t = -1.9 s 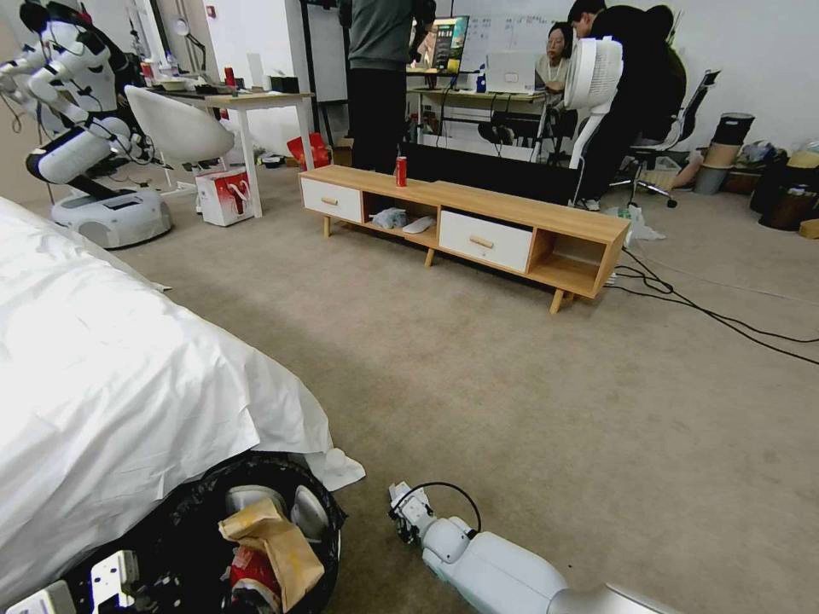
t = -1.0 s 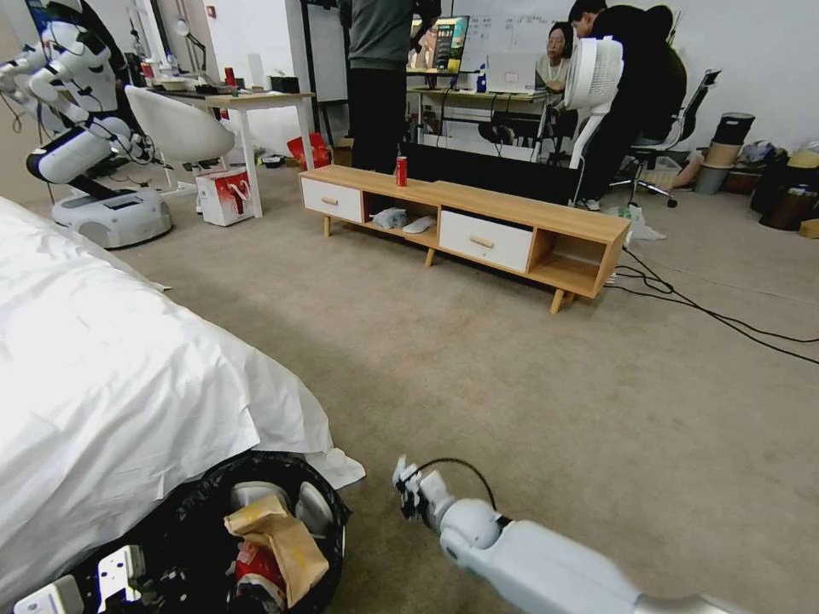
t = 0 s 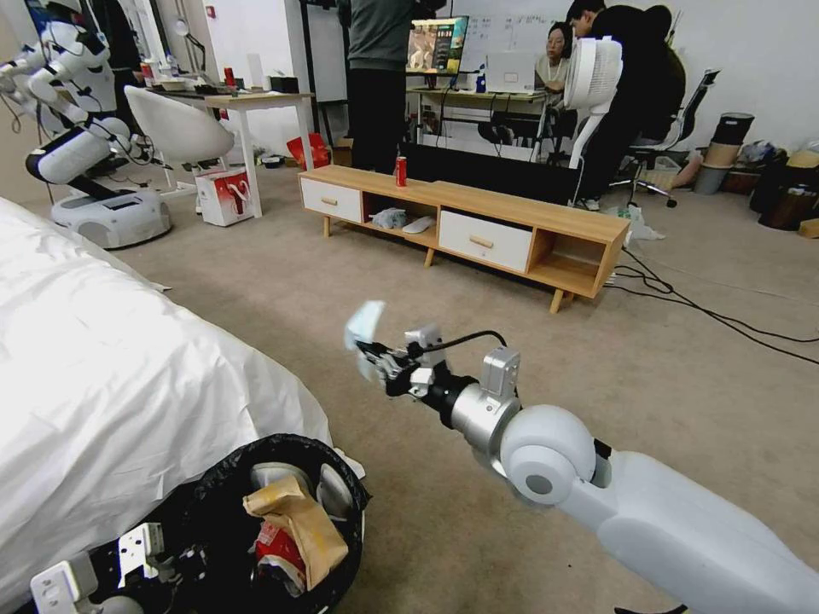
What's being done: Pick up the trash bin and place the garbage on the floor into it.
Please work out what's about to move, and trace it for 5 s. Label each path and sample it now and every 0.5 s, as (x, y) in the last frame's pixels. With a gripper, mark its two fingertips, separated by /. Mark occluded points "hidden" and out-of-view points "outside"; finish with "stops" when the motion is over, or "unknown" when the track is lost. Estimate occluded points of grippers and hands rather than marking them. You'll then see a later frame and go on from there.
light blue face mask: (365, 338) (257, 398) (259, 432) (260, 466) (260, 502) (252, 543) (248, 568) (246, 567) (246, 568) (250, 572) (253, 575)
right gripper: (356, 344)/(361, 342) (248, 412)/(255, 408) (255, 447)/(261, 443) (261, 482)/(267, 477) (264, 513)/(272, 502) (254, 525)/(275, 487) (252, 484)/(294, 436) (330, 324)/(385, 296) (458, 244)/(512, 238) (508, 275)/(569, 270) (558, 306)/(627, 302)

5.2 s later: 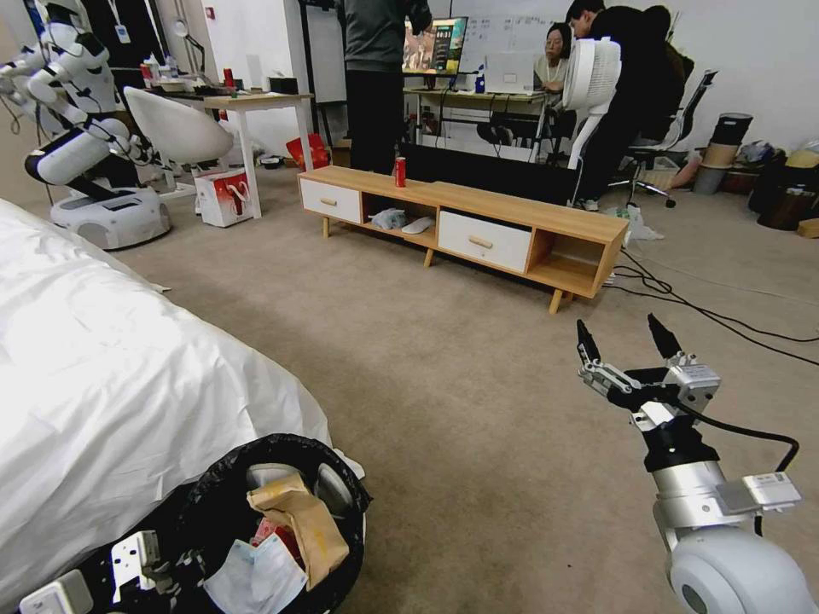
right gripper: (578, 319)/(650, 315) (586, 326)/(659, 322) (590, 329)/(663, 324) (592, 331)/(665, 325) (592, 335)/(665, 329) (589, 338)/(662, 331) (584, 341)/(656, 333) stops

